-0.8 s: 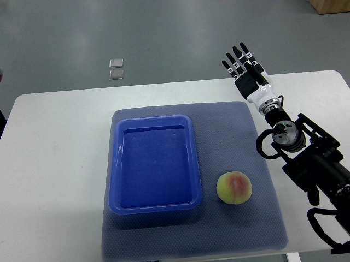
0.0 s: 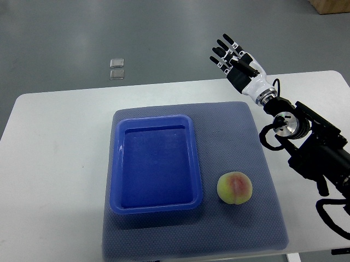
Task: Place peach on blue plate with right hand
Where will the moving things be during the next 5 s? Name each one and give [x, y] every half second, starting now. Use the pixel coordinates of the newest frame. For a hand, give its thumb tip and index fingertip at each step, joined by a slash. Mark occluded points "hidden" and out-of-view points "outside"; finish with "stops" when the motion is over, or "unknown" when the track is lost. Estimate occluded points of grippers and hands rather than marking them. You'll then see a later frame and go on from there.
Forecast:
yellow-red peach: [234, 188] [234, 188] [234, 188] [234, 188] [234, 188] [234, 188] [234, 188] [235, 153] [237, 119] [193, 100] [154, 134]
black and white robot hand: [231, 60]/[225, 35] [243, 93]/[224, 68] [255, 125]/[224, 101] [257, 158]/[220, 133] [249, 185]/[216, 157] [246, 201]/[217, 171] [244, 208]/[216, 176] [243, 173]/[217, 143] [242, 137]/[217, 110] [198, 118]/[175, 91] [158, 150]/[141, 122]

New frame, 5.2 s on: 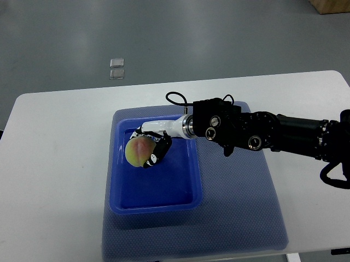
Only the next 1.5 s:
yellow-red peach: [141, 152] [150, 156] stops
black and white robot hand: [144, 167]/[130, 139] [153, 170]/[139, 144] [154, 167]/[131, 137] [156, 108]/[142, 69]

